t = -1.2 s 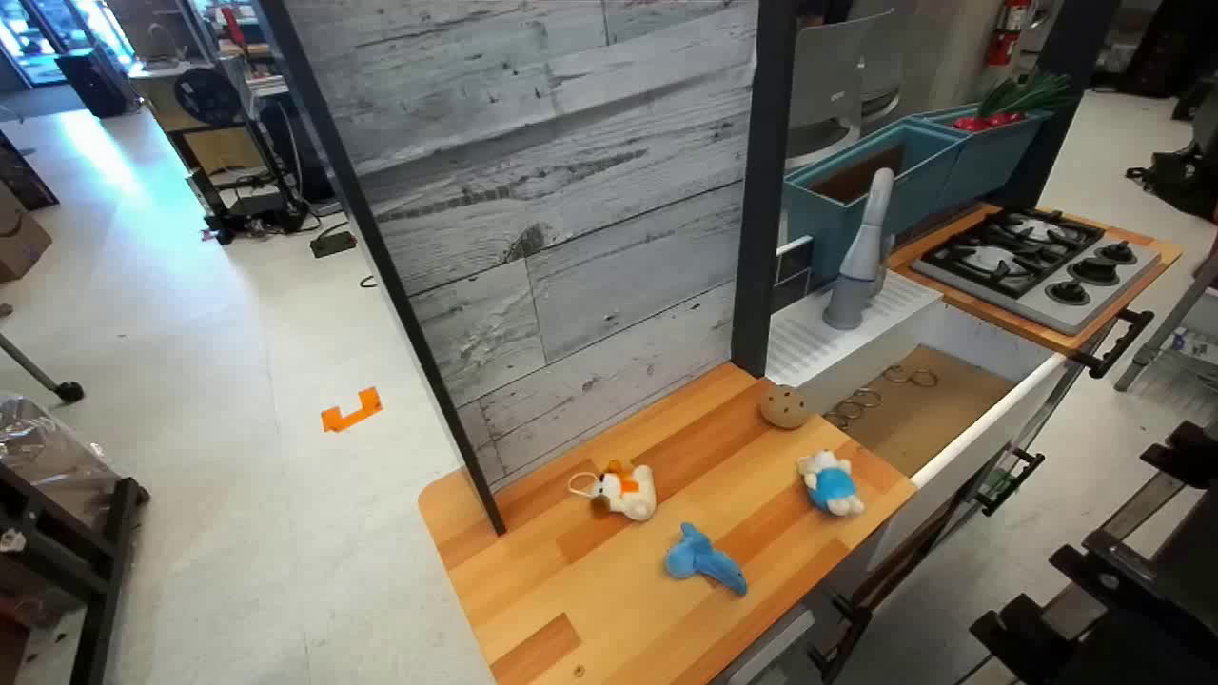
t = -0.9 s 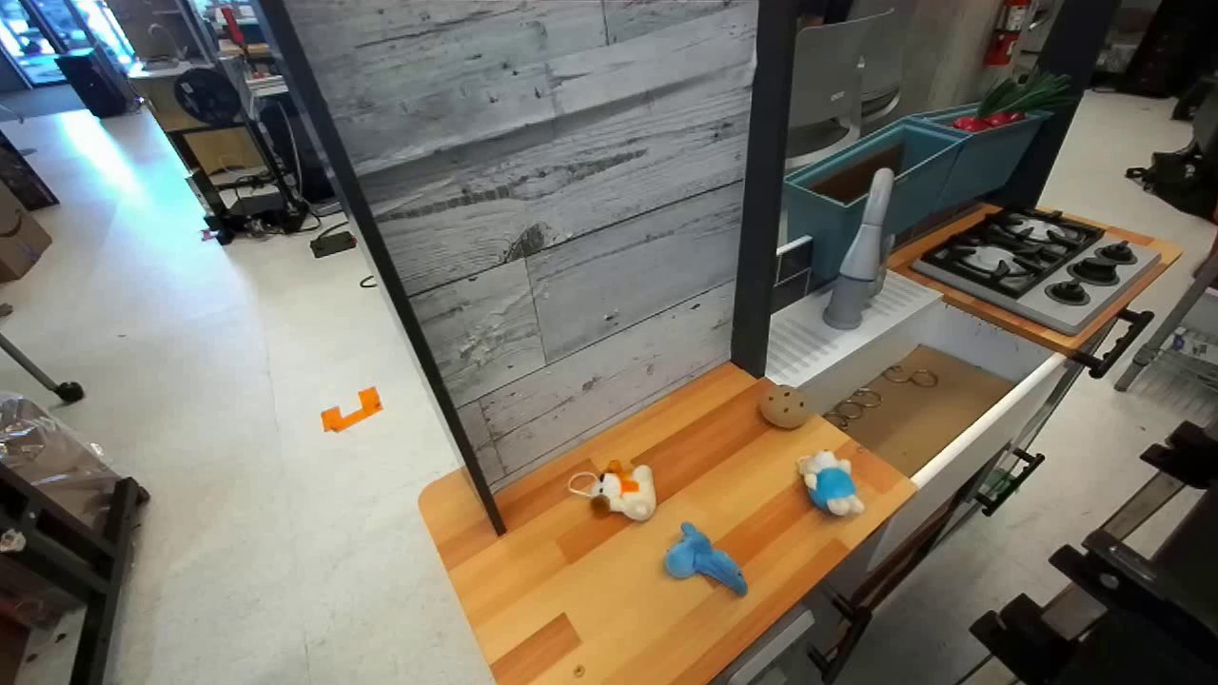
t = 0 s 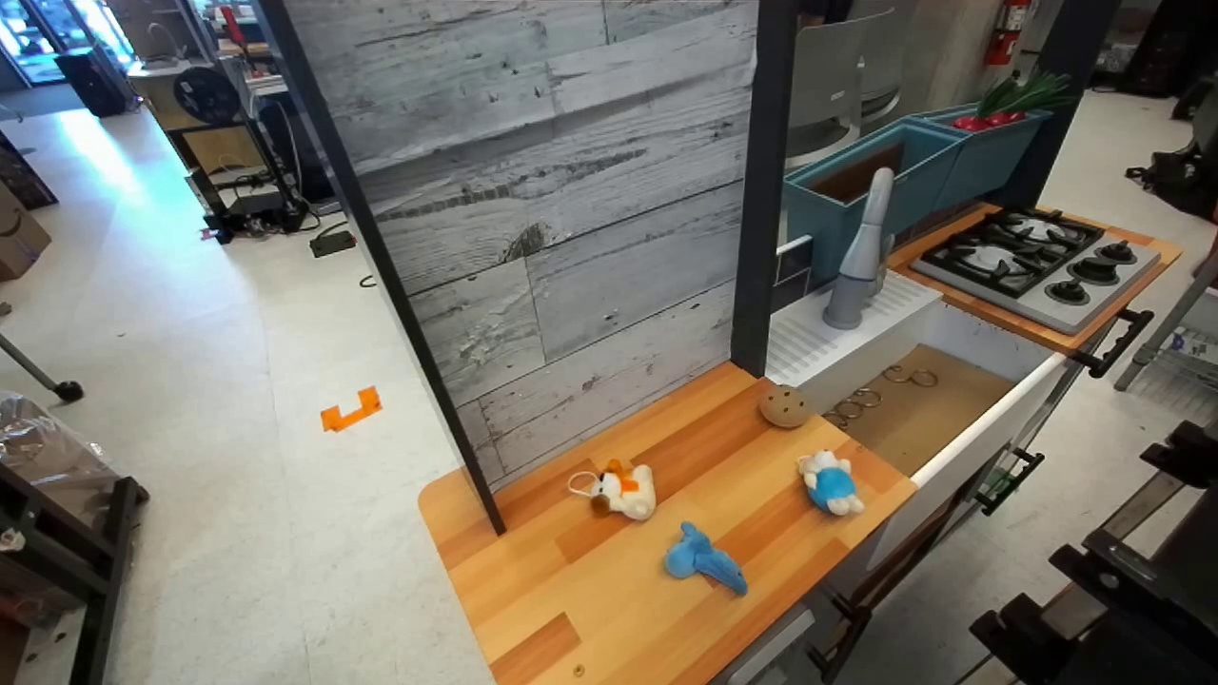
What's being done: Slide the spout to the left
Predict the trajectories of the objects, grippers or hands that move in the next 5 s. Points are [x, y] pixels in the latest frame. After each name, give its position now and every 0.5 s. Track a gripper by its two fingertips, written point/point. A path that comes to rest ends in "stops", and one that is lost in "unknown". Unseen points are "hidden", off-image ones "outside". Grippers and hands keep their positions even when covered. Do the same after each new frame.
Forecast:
gripper: outside outside/[1172, 80] [1056, 159]/[990, 202] [977, 197]/[912, 233] [965, 254]/[898, 291] [917, 291]/[851, 328] [877, 284]/[815, 323] [864, 276]/[807, 318] [828, 266]/[774, 311] [827, 273]/[774, 317] [904, 320]/[850, 372]

